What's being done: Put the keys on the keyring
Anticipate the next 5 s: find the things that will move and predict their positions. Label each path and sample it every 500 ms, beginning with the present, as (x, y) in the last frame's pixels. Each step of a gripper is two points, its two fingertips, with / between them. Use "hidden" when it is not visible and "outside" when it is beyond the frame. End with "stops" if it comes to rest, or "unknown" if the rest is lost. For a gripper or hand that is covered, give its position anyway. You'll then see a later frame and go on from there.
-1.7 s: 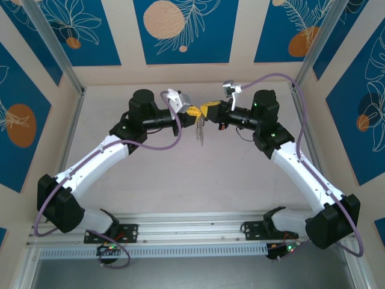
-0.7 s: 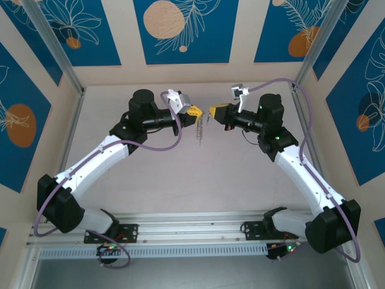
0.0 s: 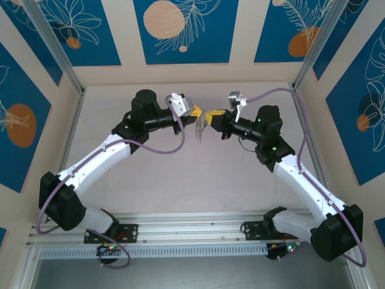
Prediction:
key with black tag: (205, 122) (204, 120) (203, 117) (206, 113) (207, 117) (205, 119) (203, 117) (203, 116) (204, 116) stops
robot's right gripper: (207, 115)/(207, 115) (204, 113)/(204, 113) (204, 109)/(204, 109) (206, 105)/(206, 105) (209, 108)/(209, 108) (206, 110)/(206, 110) (204, 109)/(204, 109) (204, 108)/(204, 108) (204, 107)/(204, 107) (207, 108)/(207, 108) (211, 108)/(211, 108)

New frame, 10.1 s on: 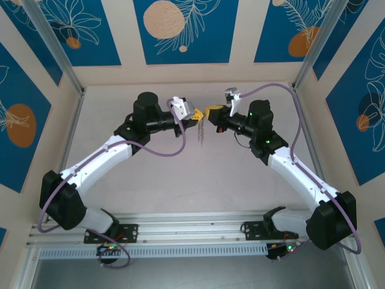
metal key holder with rings: (201, 131) (202, 129) (203, 131) (202, 133) (200, 134) (201, 135) (201, 135) (201, 135) (199, 135) (200, 137) (202, 140)
key with black tag: (205, 116) (210, 121) (215, 143) (215, 152) (214, 154) (215, 155) (213, 154) (213, 148) (213, 146) (219, 141) (227, 127)
robot's left gripper: (203, 116)/(203, 116) (203, 115)/(203, 115) (203, 117)/(203, 117) (202, 119)/(202, 119) (202, 120)/(202, 120) (201, 122)/(201, 122) (201, 122)/(201, 122) (201, 122)/(201, 122) (201, 122)/(201, 122) (201, 124)/(201, 124) (204, 125)/(204, 125)
robot's right gripper: (206, 109)/(206, 109) (212, 113)/(212, 113) (217, 138)/(217, 138) (217, 146)/(217, 146) (216, 148)/(218, 149) (217, 150)/(220, 151) (213, 148)/(222, 151) (218, 142)/(221, 143) (215, 142)/(225, 146) (219, 137)/(226, 140) (226, 119)/(228, 118)

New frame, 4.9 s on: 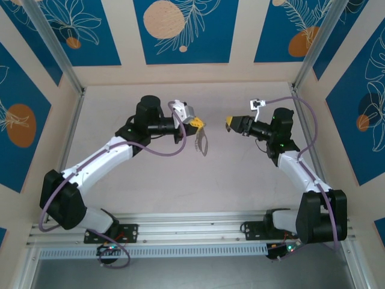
metal key holder with rings: (202, 140) (203, 140) (204, 141) (205, 140) (206, 137) (207, 135) (210, 134) (210, 133) (210, 132) stops
key with black tag: (228, 126) (221, 128) (214, 129) (208, 130) (209, 128) (210, 126) (213, 123) (214, 122) (214, 123) (211, 137) (245, 169)
robot's left gripper: (203, 126)/(203, 126) (207, 124)/(207, 124) (208, 125)/(208, 125) (208, 125)/(208, 125) (207, 125)/(207, 125) (208, 120)/(208, 122) (208, 120)/(209, 122) (210, 119)/(210, 121) (210, 118)/(210, 118) (210, 118)/(210, 118) (207, 116)/(207, 116)
robot's right gripper: (227, 118)/(230, 118) (220, 123)/(221, 120) (213, 124)/(214, 120) (208, 124)/(209, 122) (208, 123)/(208, 123) (211, 117)/(211, 117) (213, 115)/(213, 115) (213, 114)/(213, 114) (213, 112)/(213, 112) (216, 112)/(217, 110) (220, 116)/(222, 115)

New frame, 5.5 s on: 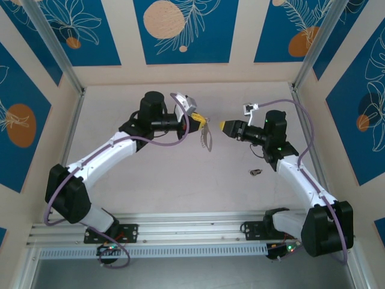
robot's left gripper: (205, 122)/(205, 122) (208, 123)/(208, 123) (209, 125)/(209, 125) (209, 125)/(209, 125) (211, 118)/(211, 121) (208, 115)/(209, 117) (209, 114)/(209, 115) (210, 115)/(210, 117) (211, 115)/(211, 115) (206, 116)/(206, 116) (204, 119)/(204, 119)
robot's right gripper: (220, 124)/(224, 125) (218, 122)/(220, 119) (214, 123)/(215, 119) (212, 120)/(212, 120) (211, 113)/(211, 113) (212, 112)/(212, 112) (212, 112)/(212, 112) (212, 112)/(212, 112) (214, 110)/(215, 108) (240, 111)/(244, 116) (245, 155)/(252, 162)

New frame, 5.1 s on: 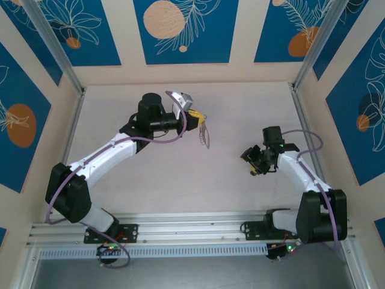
key with black tag: (256, 172) (256, 172) (256, 172) (256, 172) (255, 172) (254, 172) (253, 172) (248, 161) (229, 127) (222, 128) (217, 129)
robot's right gripper: (244, 159)/(251, 166) (247, 167)/(254, 174) (251, 166)/(255, 171) (250, 165)/(254, 169) (250, 163)/(255, 169) (250, 167)/(254, 172) (251, 170)/(252, 172) (247, 159)/(247, 159) (231, 123)/(231, 123) (227, 122)/(227, 122) (214, 123)/(214, 123)

